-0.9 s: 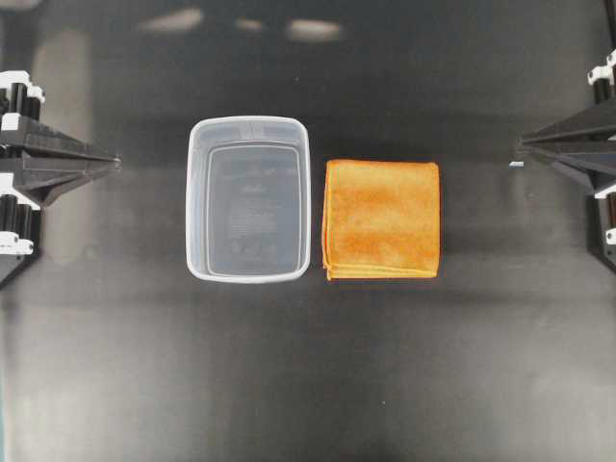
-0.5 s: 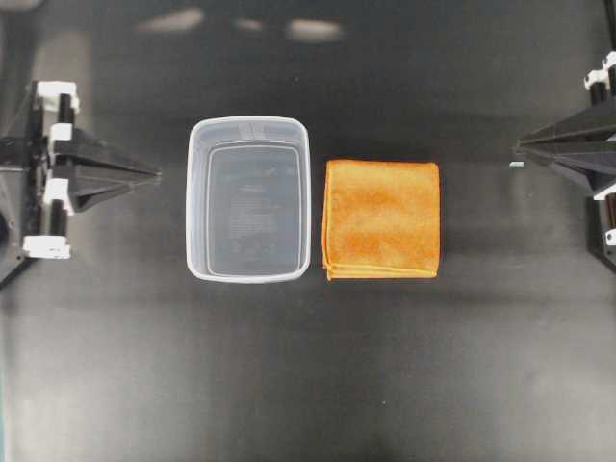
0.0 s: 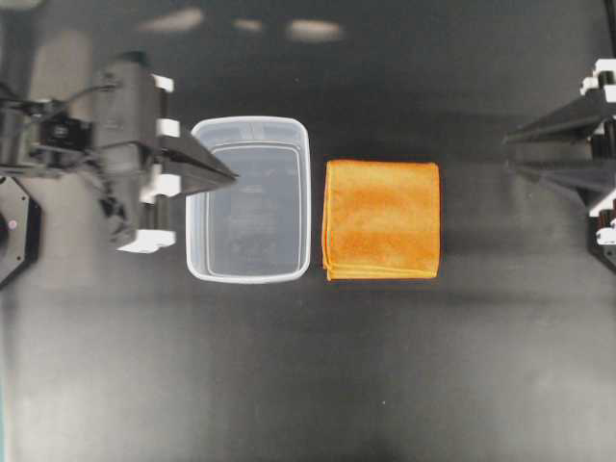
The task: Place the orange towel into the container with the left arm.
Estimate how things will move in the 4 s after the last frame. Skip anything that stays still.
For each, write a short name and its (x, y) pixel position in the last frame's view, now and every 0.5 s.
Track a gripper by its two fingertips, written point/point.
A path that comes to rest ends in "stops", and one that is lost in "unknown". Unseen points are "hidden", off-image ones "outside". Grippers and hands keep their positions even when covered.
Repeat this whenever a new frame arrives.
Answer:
orange towel: (382, 219) (382, 219) (382, 219) (382, 219) (384, 220) (393, 222) (341, 213) (290, 203) (250, 195)
left gripper: (237, 175)/(237, 180) (316, 147)/(314, 197) (371, 151)/(367, 215) (378, 176)/(373, 238) (373, 195)/(369, 240) (375, 211)/(374, 220) (318, 199)/(317, 207) (261, 186)/(260, 195) (216, 176)/(215, 185)
right gripper: (504, 139)/(507, 165) (530, 113)/(532, 165) (544, 104)/(546, 164) (548, 104)/(550, 164) (550, 105)/(551, 164) (560, 101)/(563, 161) (563, 102)/(567, 161) (566, 102)/(570, 162) (569, 103)/(573, 163)

